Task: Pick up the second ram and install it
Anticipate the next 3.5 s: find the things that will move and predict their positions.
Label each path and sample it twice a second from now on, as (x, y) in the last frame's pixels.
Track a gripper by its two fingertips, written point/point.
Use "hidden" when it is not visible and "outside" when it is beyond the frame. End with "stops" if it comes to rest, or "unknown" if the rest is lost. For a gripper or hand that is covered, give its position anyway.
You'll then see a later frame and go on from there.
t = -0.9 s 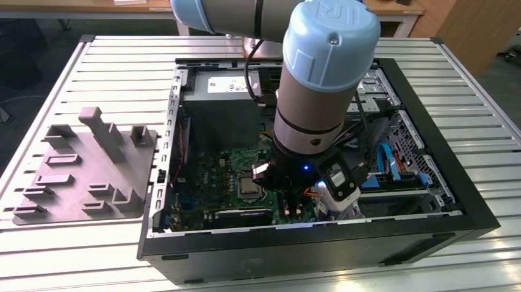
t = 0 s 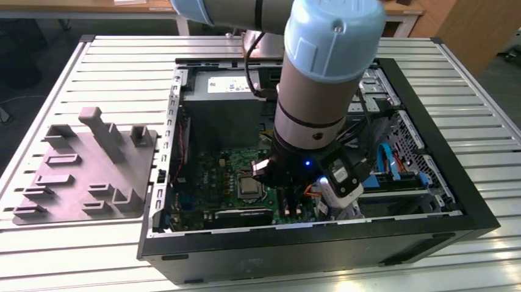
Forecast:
gripper: (288, 196)/(288, 196) (290, 190)/(289, 190) (290, 187)/(290, 187) (290, 185)/(290, 185) (289, 178)/(289, 178) (288, 172)/(288, 172) (287, 165)/(287, 165) (287, 162)/(287, 162)

